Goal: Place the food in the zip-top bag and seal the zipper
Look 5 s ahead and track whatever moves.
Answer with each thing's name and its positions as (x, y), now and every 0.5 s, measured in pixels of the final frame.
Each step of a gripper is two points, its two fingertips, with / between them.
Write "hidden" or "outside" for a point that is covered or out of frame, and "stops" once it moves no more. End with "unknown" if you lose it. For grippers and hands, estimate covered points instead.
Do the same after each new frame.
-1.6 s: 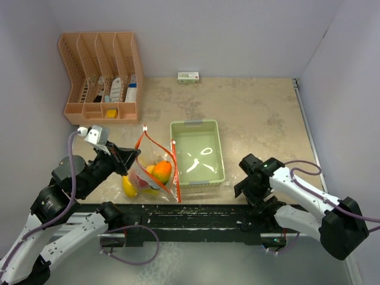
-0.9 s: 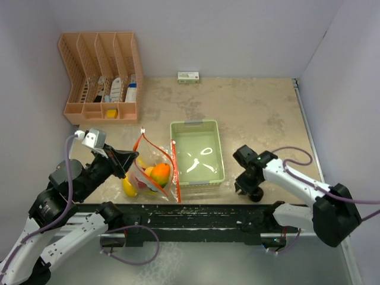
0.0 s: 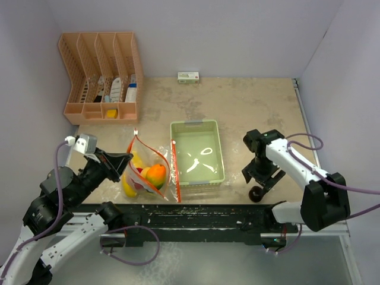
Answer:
clear zip-top bag with orange zipper: (147, 168) (144, 168) (141, 169) (143, 168) (145, 167) (148, 167) (149, 167) (150, 166) (151, 166) (154, 165) (156, 164)
dark purple plum: (256, 194) (259, 191) (261, 188) (260, 188) (260, 188) (260, 187) (260, 185) (260, 183) hidden (185, 125) (166, 142)
green and orange mango: (156, 176) (152, 177) (150, 178) (151, 176) (153, 174) (155, 172) (156, 172) (157, 172) (159, 171) (164, 168) (166, 169)
robot's left gripper: (132, 153)/(132, 153) (130, 154)/(130, 154) (123, 155)/(123, 155) (123, 155)/(123, 155) (129, 152)/(129, 152) (133, 150)/(133, 150) (133, 151)/(133, 151) (134, 151)/(134, 151) (137, 149)/(137, 149) (150, 144)/(150, 144) (151, 143)/(151, 143)
robot's right gripper: (250, 183)/(264, 194) (247, 188)/(259, 199) (251, 190)/(252, 191) (245, 169)/(257, 179) (250, 176)/(262, 194) (250, 183)/(258, 202) (249, 181)/(254, 199) (249, 175)/(254, 185) (236, 137)/(245, 146) (192, 124)/(203, 125) (158, 159)/(165, 151)

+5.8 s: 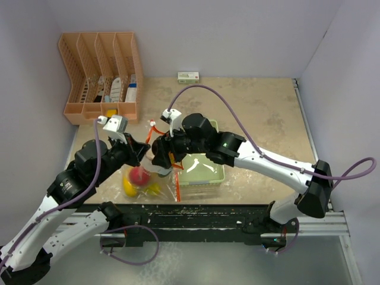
clear zip-top bag with orange zipper: (155, 164) (155, 164) (155, 164) (156, 164) (156, 163) (157, 162) (160, 158) (172, 162) (184, 166) (192, 168) (199, 171)
dark purple plum: (160, 147) (154, 157) hidden hidden hidden hidden hidden hidden (186, 182) (191, 186) (197, 189)
green and orange mango: (168, 165) (167, 167) (167, 170) (168, 169) (168, 169) (168, 166) (169, 161) (169, 165) (169, 168) (175, 170) (181, 171)
red apple: (139, 176) (139, 176) (140, 177) (141, 178) (141, 178) (143, 178) (148, 179) (174, 183) (202, 187) (209, 192) (215, 198)
small yellow-orange round fruit: hidden hidden (155, 172) (154, 173) (154, 173) (155, 174) (158, 174) (170, 173) (183, 171) (189, 173) (196, 176)
robot's left gripper: (150, 145)/(150, 145) (150, 145)/(150, 145) (148, 145)/(148, 145) (149, 144)/(149, 144) (150, 143)/(150, 143) (150, 143)/(150, 143) (149, 142)/(149, 142) (137, 135)/(157, 143) (140, 147)/(155, 167) (149, 148)/(160, 172) (168, 141)/(177, 163)
robot's right gripper: (153, 162)/(164, 151) (151, 160)/(165, 147) (171, 154)/(184, 143) (180, 174)/(189, 164) (175, 188)/(183, 178) (176, 181)/(178, 179) (178, 171)/(178, 171) (192, 162)/(192, 162) (206, 155)/(206, 155) (214, 154)/(215, 154) (221, 163)/(221, 163)

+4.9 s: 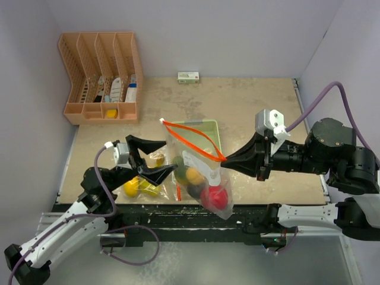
clear zip-top bag with orange zipper: (198, 170) (206, 177) (214, 183) (213, 185) (213, 188) (217, 190) (203, 171) (190, 167) (189, 174) (187, 177) (185, 179)
dark purple plum: (196, 189) (202, 194) (208, 200) (209, 202) (210, 205) (214, 209) (196, 181) (182, 176) (187, 190) (183, 193) (177, 194)
green and orange mango: (180, 170) (189, 174) (197, 177) (196, 181) (195, 185) (196, 192) (182, 167) (171, 167) (173, 185) (169, 187) (164, 188)
red apple: (214, 197) (221, 204) (227, 212) (229, 215) (231, 218) (235, 219) (214, 191) (200, 180) (205, 185) (202, 189) (196, 192)
small yellow-orange round fruit: (195, 175) (201, 180) (208, 186) (208, 189) (208, 193) (213, 196) (198, 173) (189, 167) (189, 175) (188, 178) (184, 181)
robot's left gripper: (167, 142)/(177, 163) (180, 141)/(181, 168) (184, 143)/(182, 169) (184, 136)/(184, 158) (189, 134)/(186, 156) (186, 144)/(184, 152) (179, 139)/(179, 140) (175, 125)/(175, 126) (171, 153)/(172, 153) (169, 159)/(169, 159) (169, 160)/(169, 161)
robot's right gripper: (220, 161)/(220, 161) (225, 171)/(224, 170) (227, 174)/(227, 174) (229, 179)/(229, 179) (226, 179)/(226, 179) (231, 174)/(231, 174) (223, 160)/(226, 147) (213, 156)/(228, 131) (185, 157)/(196, 136) (174, 168)/(177, 145) (170, 166)/(170, 154)

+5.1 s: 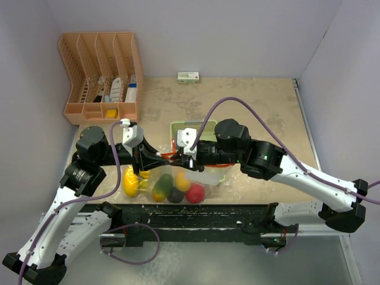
clear zip-top bag with orange zipper: (185, 180) (186, 180) (187, 180) (187, 181) (186, 182) (185, 181) (185, 180) (182, 182) (177, 185) stops
dark purple plum: (175, 195) (177, 195) (179, 196) (179, 198) (178, 199) (177, 199) (176, 198) (172, 200) (164, 203) stops
green and orange mango: (163, 188) (164, 189) (166, 190) (166, 192) (165, 192) (164, 192) (163, 192) (159, 192) (153, 194) stops
red apple: (195, 194) (197, 193) (198, 193) (198, 195) (197, 197) (196, 196) (195, 195) (190, 198) (182, 202) (181, 204) (183, 201)
small yellow-orange round fruit: (183, 182) (184, 182) (185, 183) (186, 185) (186, 186) (184, 186) (183, 185) (180, 186) (174, 190) stops
robot's right gripper: (170, 162)/(170, 159) (171, 157)/(171, 157) (171, 158)/(171, 158) (171, 159)/(171, 159) (173, 164)/(174, 154) (159, 168)/(159, 153) (156, 160)/(156, 157) (157, 158)/(157, 157) (168, 158)/(168, 156) stops

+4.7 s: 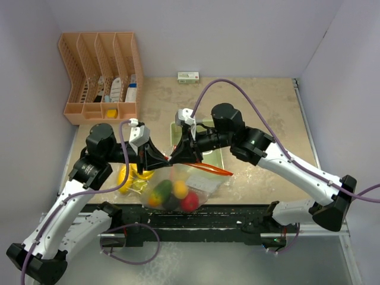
clear zip-top bag with orange zipper: (181, 185) (172, 184) (165, 181) (165, 180) (170, 183) (173, 185) (175, 185) (178, 184) (159, 174) (148, 163) (141, 146)
dark purple plum: (170, 202) (160, 202) (152, 199) (152, 198) (161, 200) (167, 201) (170, 201) (175, 199) (153, 184) (143, 176) (142, 164)
green and orange mango: (160, 194) (149, 194) (142, 190) (141, 188) (149, 192) (154, 195) (157, 195) (160, 192) (139, 177) (127, 171) (127, 164)
red apple: (189, 201) (178, 200) (171, 199) (171, 198) (180, 199) (187, 199) (189, 198) (193, 195) (172, 183) (162, 171) (157, 154)
small yellow-orange round fruit: (180, 189) (170, 189) (163, 186) (162, 185) (169, 188) (174, 189) (176, 188) (179, 186) (158, 174) (146, 164) (141, 150)
robot's left gripper: (173, 163)/(173, 163) (165, 161)/(165, 161) (152, 156)/(152, 156) (140, 151)/(140, 151) (124, 159)/(124, 160) (160, 139)/(166, 155) (171, 153)/(172, 170) (172, 160)/(173, 170) (156, 154)/(156, 154) (133, 147)/(133, 147) (122, 121)/(128, 124)
robot's right gripper: (169, 161)/(169, 160) (171, 159)/(172, 158) (180, 161)/(180, 160) (182, 160)/(182, 159) (183, 160)/(183, 159) (182, 165)/(182, 163) (182, 164)/(182, 163) (181, 161)/(181, 160) (181, 156)/(181, 155) (184, 149)/(187, 140) (190, 128)/(210, 115)

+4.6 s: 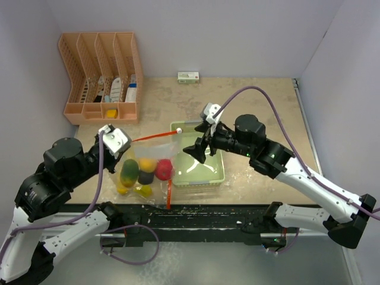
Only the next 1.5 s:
clear zip-top bag with orange zipper: (148, 160) (138, 140) (130, 134) (129, 134)
dark purple plum: (145, 176) (141, 159) (138, 147) (137, 147)
green and orange mango: (129, 173) (126, 160) (121, 148) (120, 147)
red apple: (164, 169) (155, 148) (153, 141) (153, 140)
small yellow-orange round fruit: (148, 163) (138, 145) (141, 128) (141, 126)
robot's left gripper: (130, 144)/(130, 144) (120, 113)/(145, 123) (124, 123)/(149, 129) (123, 124)/(147, 130)
robot's right gripper: (183, 149)/(194, 129) (191, 128)/(211, 117) (195, 131)/(216, 123) (199, 136)/(219, 128)

